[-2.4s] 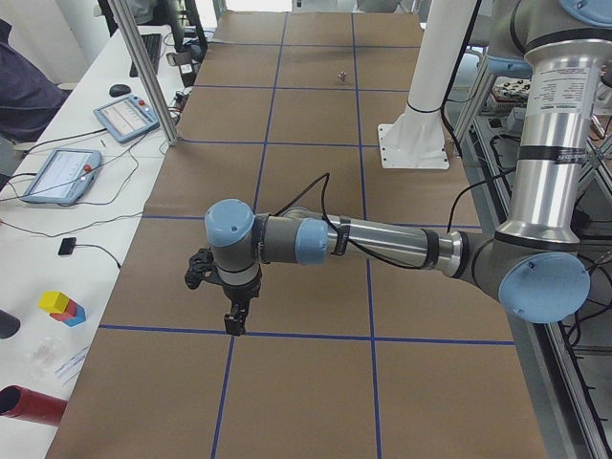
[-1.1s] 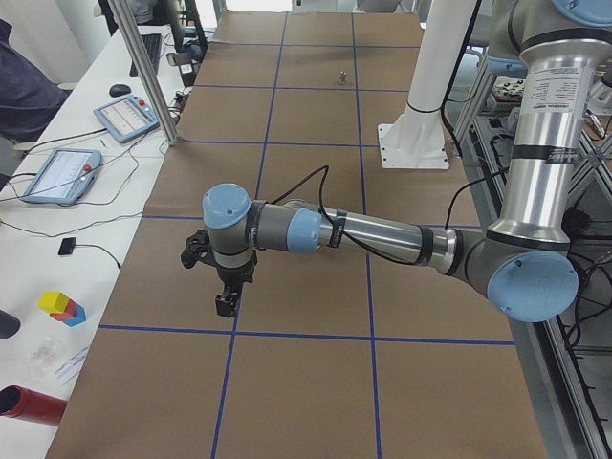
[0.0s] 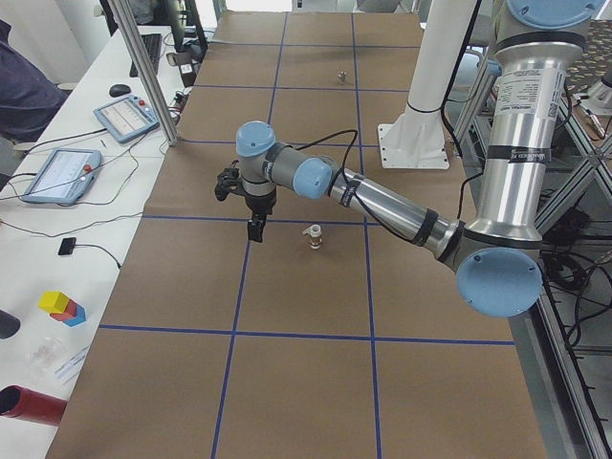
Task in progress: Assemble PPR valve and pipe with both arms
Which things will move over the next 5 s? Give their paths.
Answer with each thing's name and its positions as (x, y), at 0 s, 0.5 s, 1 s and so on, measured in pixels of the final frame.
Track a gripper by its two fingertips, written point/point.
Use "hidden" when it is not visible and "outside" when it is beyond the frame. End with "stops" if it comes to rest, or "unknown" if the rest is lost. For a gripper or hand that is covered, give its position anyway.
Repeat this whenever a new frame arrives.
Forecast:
white and brass PPR valve: (315, 236) (315, 236) (315, 236) (315, 236) (315, 236) (315, 236) (315, 236) (315, 236) (315, 236) (311, 212) (306, 184)
robot's left gripper: (258, 242)/(268, 216) (287, 225)/(293, 202) (301, 230)/(306, 207) (310, 231)/(311, 209) (312, 236)/(312, 214) (312, 240)/(312, 219) (313, 240)/(314, 222) (315, 240)/(316, 223) (316, 239)/(316, 228) (317, 230)/(318, 220) (307, 184)/(307, 175)

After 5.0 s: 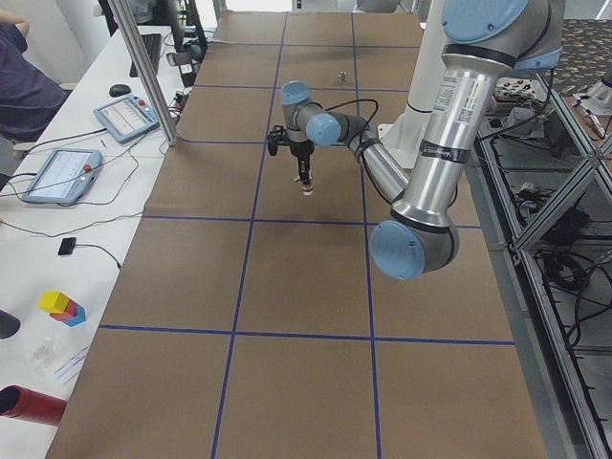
white and brass PPR valve: (306, 184) (294, 154) (284, 134) (280, 126) (283, 129) (285, 132) stops
robot's left gripper: (306, 183)/(307, 174) (293, 144)/(293, 136) (281, 130)/(280, 123) (283, 126)/(282, 118) (284, 130)/(283, 123) (287, 132)/(286, 125) (287, 134)/(286, 126) (288, 135)/(287, 128) (289, 136)/(288, 129) (290, 136)/(288, 123) (287, 128)/(284, 112)

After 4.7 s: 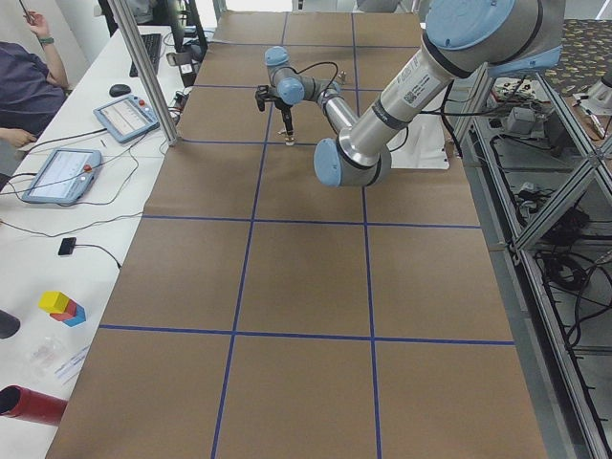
robot's left gripper: (290, 135)/(288, 120) (283, 120)/(280, 104) (280, 124)/(277, 106) (279, 131)/(277, 112) stops
robot's right gripper: (301, 11)/(301, 5) (303, 10)/(303, 4) (305, 20)/(308, 13) (309, 29)/(316, 22) (317, 40)/(327, 32) (322, 53)/(334, 45) (332, 63)/(343, 55) (335, 71)/(346, 63) (335, 77)/(346, 69) stops

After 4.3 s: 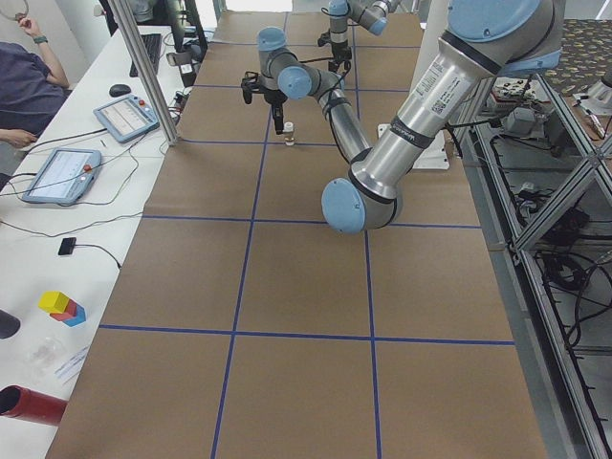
small metal pipe fitting: (341, 77) (341, 77) (341, 77) (341, 77) (341, 77) (340, 76) (331, 70) (321, 65) (310, 66) (298, 70) (291, 86)
robot's left gripper: (280, 134)/(278, 116) (279, 134)/(278, 115) (279, 135)/(278, 116) (280, 135)/(278, 116) (280, 135)/(278, 116) (279, 135)/(278, 116) (279, 136)/(278, 117) (275, 143)/(276, 125) (267, 163)/(271, 144) (265, 180)/(272, 161) (259, 190)/(268, 170)
robot's right gripper: (337, 80)/(347, 71) (338, 81)/(347, 72) (338, 80)/(347, 73) (339, 81)/(347, 73) (340, 81)/(347, 75) (342, 80)/(346, 77) (339, 74)/(342, 72) (325, 68)/(329, 65) (308, 65)/(312, 62) (299, 70)/(302, 67) (290, 88)/(291, 85)

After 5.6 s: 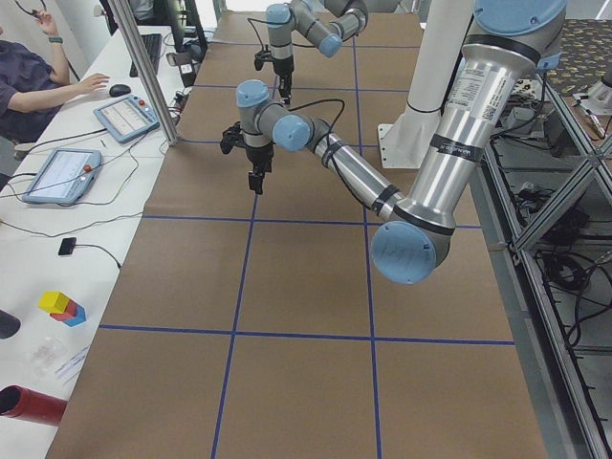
robot's right gripper: (289, 105)/(290, 101) (286, 114)/(287, 110) (284, 117)/(285, 113) (286, 119)/(287, 115) (287, 120)/(288, 116) (289, 122)/(291, 118) stops

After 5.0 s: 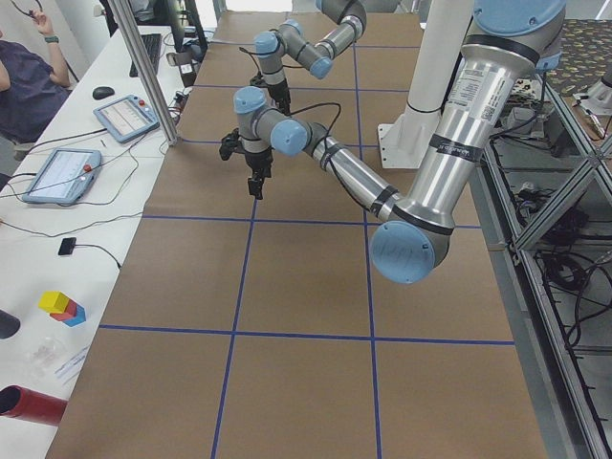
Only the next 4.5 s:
robot's left gripper: (260, 199)/(268, 179) (260, 198)/(268, 178) (257, 201)/(268, 181) (241, 241)/(259, 220) (246, 274)/(265, 250) (257, 302)/(273, 275) (259, 309)/(274, 280) (264, 321)/(275, 287) (264, 322)/(274, 288) (263, 326)/(273, 292)
robot's right gripper: (287, 126)/(290, 118) (285, 127)/(290, 113) (275, 98)/(280, 85) (272, 45)/(270, 34) (279, 19)/(276, 9) (288, 17)/(288, 8) (294, 11)/(295, 3) stops

